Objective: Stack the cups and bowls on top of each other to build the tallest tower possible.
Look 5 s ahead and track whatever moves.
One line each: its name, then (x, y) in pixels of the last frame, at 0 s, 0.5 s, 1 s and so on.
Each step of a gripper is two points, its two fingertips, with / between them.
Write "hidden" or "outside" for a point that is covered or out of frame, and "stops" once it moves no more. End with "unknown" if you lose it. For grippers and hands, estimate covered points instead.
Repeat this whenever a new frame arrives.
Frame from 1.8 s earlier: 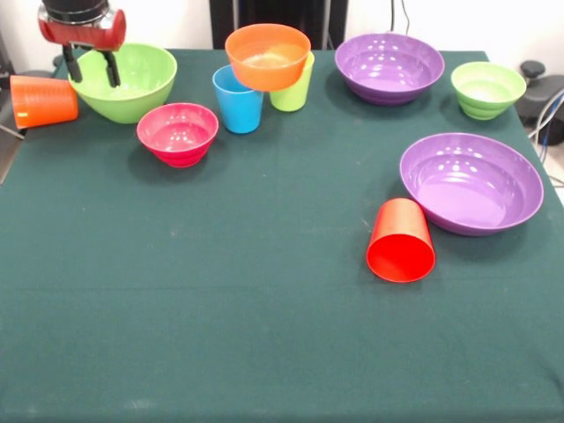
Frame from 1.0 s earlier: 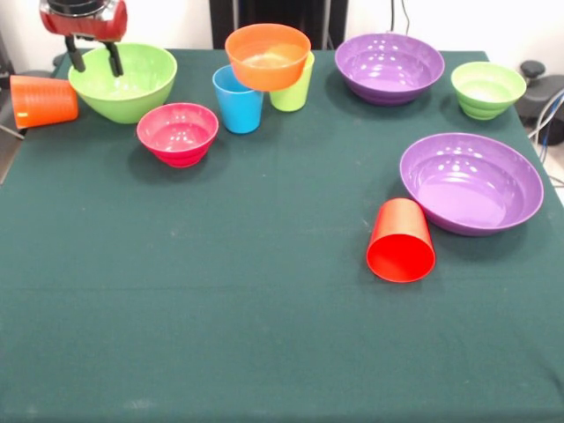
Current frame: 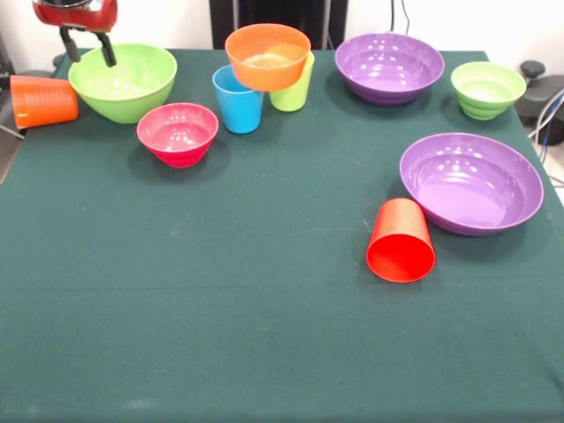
large green bowl: (123, 82) (123, 82) (123, 82) (121, 81) (117, 78) (117, 78) (117, 78) (117, 78) (112, 75) (111, 67) (100, 71)
orange cup: (43, 101) (43, 101) (43, 101) (41, 101) (38, 100) (38, 100) (38, 100) (38, 100) (38, 98) (38, 96) (26, 101)
robot gripper: (76, 60)/(112, 64) (81, 58)/(116, 62) (87, 60)/(121, 65) (89, 59)/(122, 63) (86, 50)/(119, 54) (89, 41)/(122, 45) (91, 38)/(123, 41) (82, 32)/(112, 36) (95, 37)/(125, 41) (110, 43)/(140, 47) (118, 47)/(150, 51)

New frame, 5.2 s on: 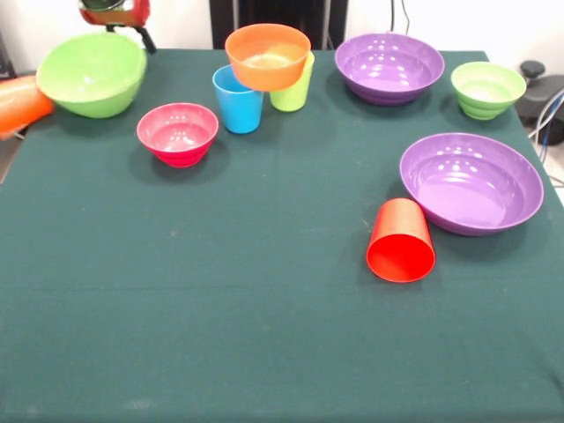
robot gripper: (121, 48)/(152, 52) (117, 44)/(148, 49) (106, 30)/(136, 34) (99, 14)/(130, 17) outside (115, 1)/(146, 3) (133, 10)/(167, 10) (152, 20)/(187, 18) (154, 29)/(191, 27) (147, 41)/(185, 40) (148, 53)/(186, 51)

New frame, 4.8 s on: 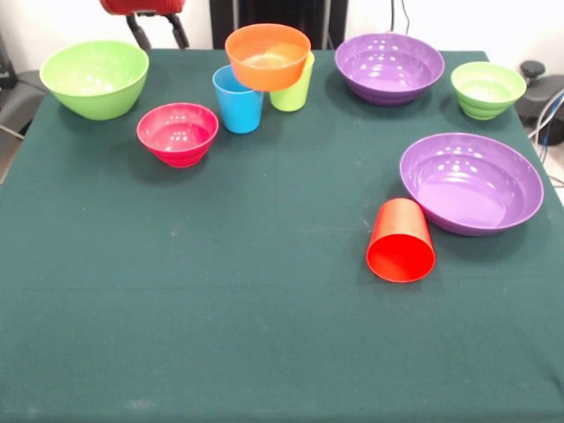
robot gripper: (146, 48)/(184, 48) (151, 59)/(189, 57) (144, 56)/(182, 55) (121, 43)/(161, 44) (124, 48)/(164, 48) (129, 62)/(169, 61) (133, 80)/(171, 79) (139, 87)/(177, 86) (134, 85)/(172, 84) (112, 76)/(152, 77) (107, 74)/(147, 75)

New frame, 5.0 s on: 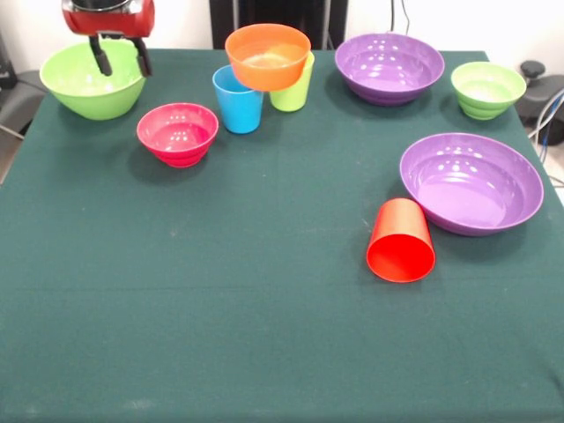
large green bowl: (95, 78) (95, 78) (95, 78) (99, 73) (104, 70) (102, 70) (89, 73) stops
robot gripper: (107, 74)/(147, 75) (114, 78)/(152, 78) (123, 84)/(160, 83) (139, 96)/(175, 94) (144, 104)/(180, 102) (144, 104)/(179, 102) (115, 85)/(152, 85) (98, 76)/(137, 78) (92, 72)/(131, 74) (88, 67)/(125, 69) (92, 66)/(127, 68)

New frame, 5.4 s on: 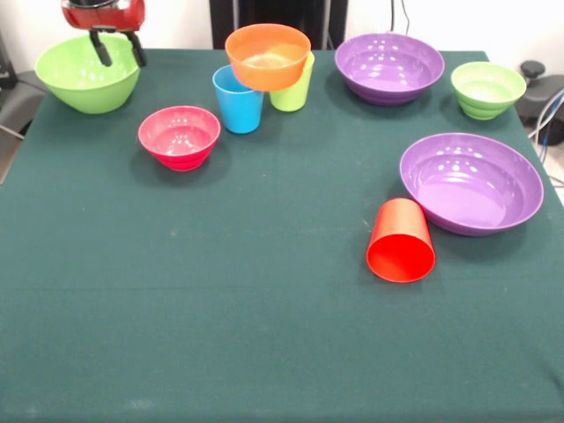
large green bowl: (89, 73) (89, 73) (90, 73) (97, 69) (109, 64) (112, 64) (118, 61) (119, 60) (112, 65) (118, 64) (129, 60)
robot gripper: (107, 64)/(143, 65) (121, 57)/(156, 57) (128, 60)/(162, 59) (143, 67)/(176, 66) (154, 76)/(186, 73) (157, 77)/(186, 74) (163, 78)/(179, 77) (164, 77)/(175, 76) (158, 66)/(169, 66) (162, 53)/(172, 53) (172, 47)/(182, 47)

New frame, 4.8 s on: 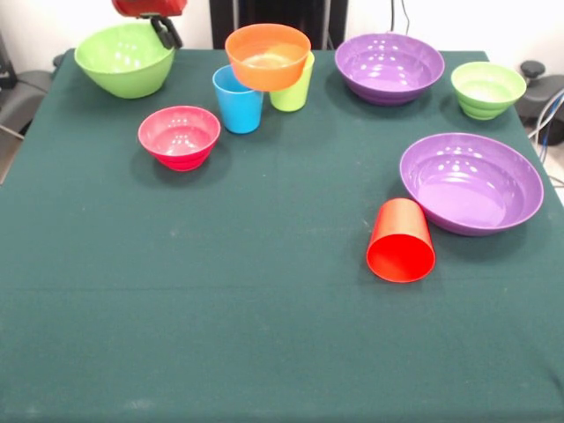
large green bowl: (126, 60) (130, 59) (136, 58) (154, 60) (171, 63) stops
robot gripper: (169, 47)/(179, 47) (172, 44)/(181, 44) (164, 27)/(174, 27) (156, 10)/(166, 10) (153, 1)/(162, 1) (155, 2)/(165, 2) (157, 15)/(168, 15) (153, 31)/(163, 31) (147, 37)/(158, 37) (141, 35)/(151, 35) (126, 27)/(137, 28)

